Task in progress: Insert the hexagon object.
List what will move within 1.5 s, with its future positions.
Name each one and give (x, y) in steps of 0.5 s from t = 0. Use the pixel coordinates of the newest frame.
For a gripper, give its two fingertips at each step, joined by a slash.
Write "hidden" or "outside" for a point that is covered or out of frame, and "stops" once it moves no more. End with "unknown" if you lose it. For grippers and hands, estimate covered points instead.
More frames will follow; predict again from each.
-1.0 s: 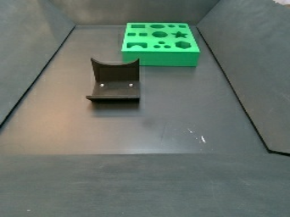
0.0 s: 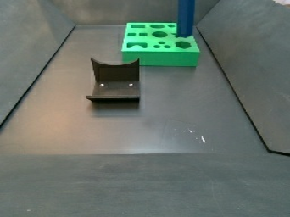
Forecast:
blue hexagonal peg: (186, 11) (188, 19) (182, 20) (183, 25)
robot gripper: outside (179, 6)/(200, 4) (172, 12)/(193, 11) (174, 16)/(194, 16)

